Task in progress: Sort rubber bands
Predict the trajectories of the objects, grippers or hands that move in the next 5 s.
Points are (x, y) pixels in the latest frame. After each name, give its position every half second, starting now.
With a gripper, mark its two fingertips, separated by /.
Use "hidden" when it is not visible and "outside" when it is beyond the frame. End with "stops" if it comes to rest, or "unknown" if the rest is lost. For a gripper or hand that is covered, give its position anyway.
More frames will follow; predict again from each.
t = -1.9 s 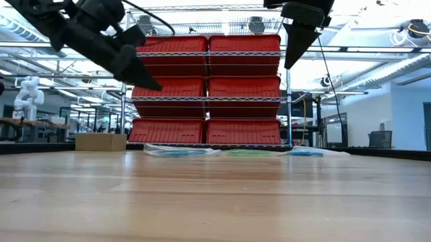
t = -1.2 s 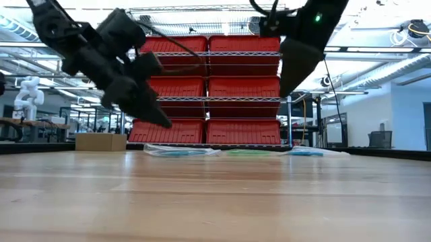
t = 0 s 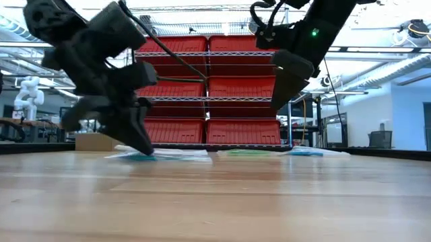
clear bag of teal rubber bands: (160, 155) (155, 155) (154, 155) (155, 155) (154, 155) (159, 155) (164, 155) (164, 155) (172, 155) stops
robot's left gripper: (152, 154)/(152, 154) (151, 115)/(151, 115) (146, 123)/(146, 123) (149, 152)/(149, 153) (164, 120)/(164, 120) (159, 155)/(159, 155) (176, 136)/(176, 136) (159, 145)/(159, 145) (173, 152)/(173, 152) (183, 136)/(183, 136) (175, 159)/(175, 159)
robot's right gripper: (272, 109)/(272, 109) (242, 102)/(242, 102) (185, 141)/(185, 141) (185, 159)/(185, 159) (186, 161)/(186, 161) (186, 162)/(186, 162) (188, 163)/(188, 163) stops

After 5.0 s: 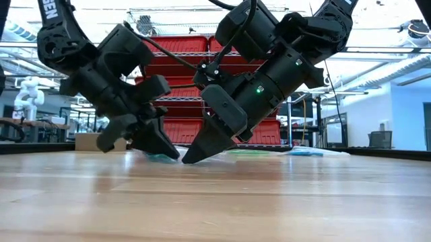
robot's left gripper: (175, 159)/(175, 159) (197, 141)/(197, 141) (189, 125)/(189, 125) (170, 91)/(170, 91) (162, 84)/(162, 84) (152, 68)/(152, 68) (140, 76)/(140, 76) (140, 76)/(140, 76) (137, 85)/(137, 84) (172, 109)/(172, 109) (173, 158)/(173, 158)
robot's right gripper: (188, 166)/(188, 166) (188, 167)/(188, 167) (185, 166)/(185, 166) (181, 160)/(182, 160) (182, 162)/(185, 161) (207, 157)/(209, 153) (204, 162)/(207, 156) (204, 148)/(204, 148) (198, 133)/(200, 131) (241, 138)/(241, 137) (243, 140)/(243, 140)

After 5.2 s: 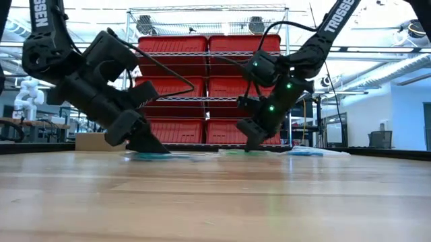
clear bag of teal rubber bands: (172, 157) (153, 157) (134, 157) (119, 157) stops
clear bag of green rubber bands: (247, 153) (241, 155) (234, 157) (229, 158) stops
clear bag of blue rubber bands: (315, 152) (315, 152) (315, 152) (315, 152) (314, 152) (307, 153) (326, 156) (344, 157) (342, 159) (337, 161) (337, 161)
robot's left gripper: (168, 162)/(168, 163) (138, 163)/(138, 163) (125, 167)/(125, 167) (128, 146)/(128, 146) (135, 134)/(135, 134) (140, 127)/(140, 127) (140, 127)/(140, 127) (140, 127)/(140, 127) (150, 110)/(150, 110) (159, 65)/(159, 65) (127, 58)/(127, 58)
robot's right gripper: (244, 146)/(244, 146) (243, 158)/(243, 158) (237, 158)/(237, 158) (233, 114)/(233, 114) (316, 143)/(316, 143) (307, 160)/(307, 160) (329, 169)/(329, 169) (355, 168)/(355, 168) (345, 161)/(345, 161) (313, 110)/(313, 110) (301, 64)/(301, 64)

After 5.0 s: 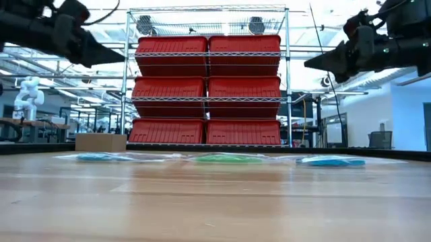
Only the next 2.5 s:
robot's left gripper: (127, 58)/(127, 58) (116, 54)/(116, 54) (119, 67)/(119, 67) stops
robot's right gripper: (301, 64)/(301, 64) (328, 54)/(328, 54) (322, 78)/(322, 78) (323, 86)/(323, 86) stops

